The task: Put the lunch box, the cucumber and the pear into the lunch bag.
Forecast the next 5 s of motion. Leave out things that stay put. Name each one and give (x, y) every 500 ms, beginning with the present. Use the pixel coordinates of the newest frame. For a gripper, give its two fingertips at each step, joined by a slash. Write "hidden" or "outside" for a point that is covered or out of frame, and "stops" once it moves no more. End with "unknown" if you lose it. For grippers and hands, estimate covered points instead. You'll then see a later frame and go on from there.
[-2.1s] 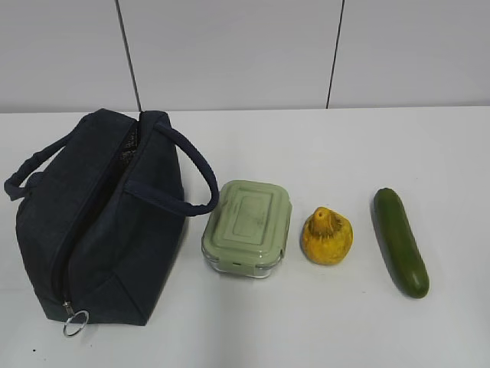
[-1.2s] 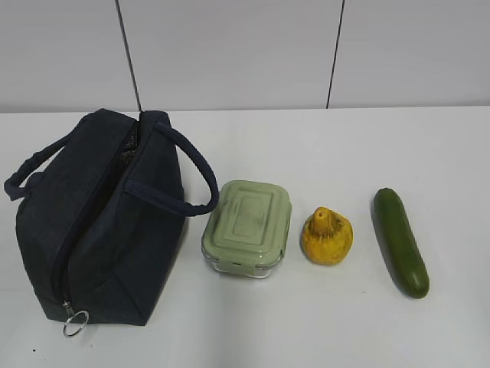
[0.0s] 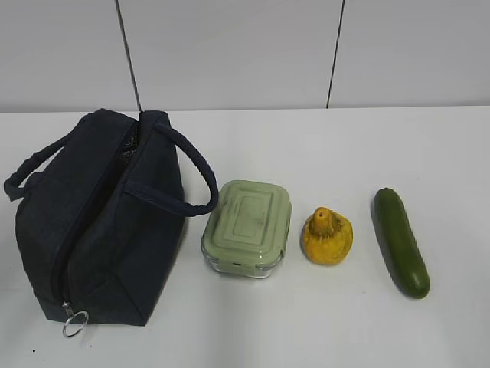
dark blue lunch bag: (103, 219) (103, 219) (103, 219) (103, 218) (103, 217) (103, 215) (103, 215) (103, 214) (104, 214) (108, 214) (114, 212)
green cucumber: (401, 242) (401, 242) (401, 242) (401, 242) (401, 242) (401, 242) (314, 171) (223, 97) (114, 84) (122, 151) (142, 171)
robot's left gripper: outside outside/(24, 148) (36, 188)/(62, 189) (53, 208)/(55, 209) (55, 202)/(56, 202) (55, 200)/(57, 200) (54, 199)/(56, 200) (55, 197)/(56, 197) (55, 197)/(56, 197) (55, 195)/(57, 195) (56, 192)/(58, 192)
robot's right gripper: outside outside (438, 156)/(478, 152) (407, 167)/(443, 164) (397, 218)/(431, 217) (384, 230)/(417, 229) (389, 251)/(415, 248) (258, 133)/(280, 134) (73, 72)/(102, 78) (110, 170)/(134, 164) (123, 185)/(155, 180)

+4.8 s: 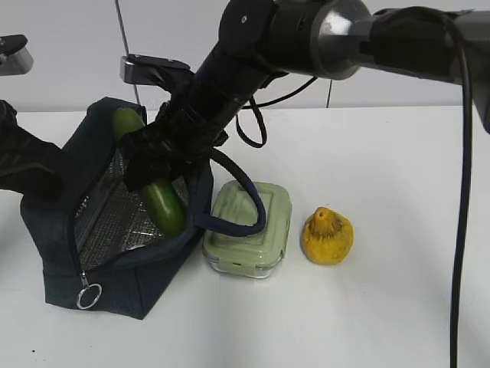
dark blue lunch bag: (115, 212) (111, 211) (105, 209) stops
yellow pear: (327, 237) (327, 237) (327, 237) (327, 237) (327, 237) (324, 227) (317, 201) (192, 84) (101, 148) (123, 186) hidden
green cucumber: (149, 172) (133, 169) hidden hidden hidden hidden hidden hidden hidden hidden hidden
robot's right gripper: (131, 185)/(156, 179) (114, 160)/(155, 156) (228, 104)/(265, 93) (291, 189)/(324, 171) (313, 238)/(345, 218) (315, 238)/(336, 223) (322, 200)/(330, 195) (187, 63)/(196, 61) (124, 148)/(132, 144) (113, 162)/(147, 149) (237, 146)/(271, 140)

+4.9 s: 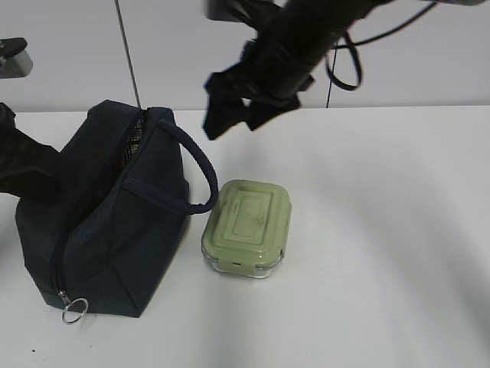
green-lidded lunch box: (247, 228) (247, 228) (246, 228) (244, 228) (206, 177) (166, 124) (126, 72) (134, 131) (131, 152) (126, 171) (132, 188)
robot's left gripper: (54, 195)/(56, 195) (53, 196)/(55, 196) (53, 198)/(54, 198) (53, 198)/(54, 198) (52, 198)/(54, 198) (52, 198)/(54, 198) (52, 198)/(54, 198) (52, 195)/(54, 195) (58, 187)/(60, 187) stops
robot's right gripper: (206, 133)/(241, 125) (274, 219)/(304, 235) (259, 229)/(285, 250) (252, 226)/(274, 244) (265, 215)/(279, 227) (261, 101)/(274, 113) (148, 67)/(168, 79) (149, 128)/(169, 133) (174, 176)/(195, 177) (126, 175)/(149, 177) (112, 148)/(144, 148)

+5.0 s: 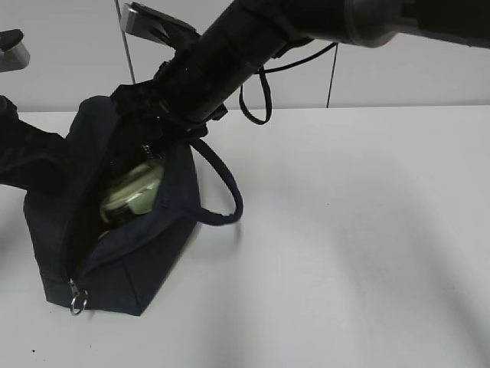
dark blue lunch bag: (109, 209) (118, 206) (118, 203) (123, 189) (129, 175) (174, 161) (195, 175) (208, 190) (206, 199) stops
green-lidded lunch box: (136, 188) (158, 201) (156, 198) (157, 182) (159, 165) (199, 150) (216, 162) (224, 180) (218, 190) stops
robot's left gripper: (60, 187)/(62, 187) (60, 187)/(62, 187) (60, 187)/(62, 187) (60, 186)/(61, 186) (66, 173)/(67, 173) (140, 145)/(142, 145) (155, 150)/(157, 151) (173, 163)/(174, 164) (165, 162)/(181, 166) (142, 113)/(165, 119) (117, 104)/(143, 113)
robot's right gripper: (116, 147)/(149, 146) (173, 160)/(201, 153) (172, 116)/(201, 109) (186, 173)/(213, 165) (174, 159)/(174, 158) (223, 140)/(223, 140) (251, 137)/(251, 137) (259, 153)/(260, 153) (224, 149)/(253, 145) (229, 116)/(264, 108) (261, 157)/(288, 139)

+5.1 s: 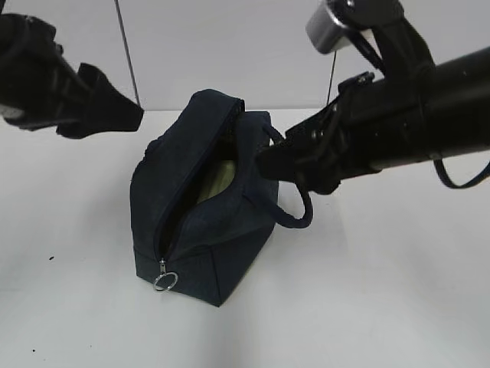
robot's left gripper: (111, 110)/(137, 119) (78, 169)/(104, 182) (76, 163)/(102, 177) (76, 163)/(102, 176) (79, 166)/(101, 177) (82, 167)/(99, 176) stops
robot's right gripper: (259, 169)/(285, 149) (261, 216)/(284, 193) (263, 220)/(286, 196) (263, 217)/(287, 192) (233, 286)/(260, 250) (194, 289)/(218, 258) (210, 324)/(232, 294) (176, 333)/(197, 303) (161, 314)/(183, 289) (152, 306)/(175, 283) (146, 303)/(170, 281)

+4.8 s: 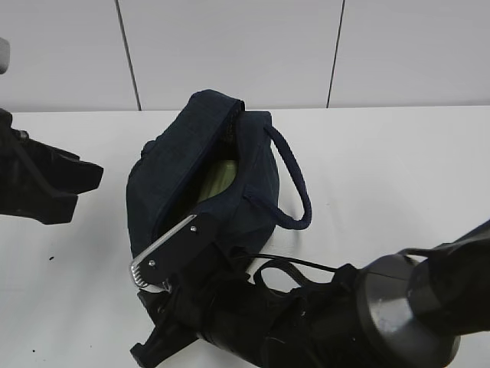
robot's left gripper: (82, 168)/(99, 177) (82, 168)/(99, 177) (82, 168)/(99, 177) (82, 168)/(99, 177) (84, 168)/(101, 176) (94, 166)/(112, 169) (120, 202)/(143, 205) (108, 192)/(128, 190) (130, 201)/(146, 200) (142, 212)/(153, 212) (147, 210)/(151, 210)
robot's right gripper: (145, 301)/(169, 278) (147, 306)/(171, 283) (147, 300)/(163, 285) (163, 289)/(163, 288) (163, 288)/(164, 288) (166, 295)/(166, 295) stops

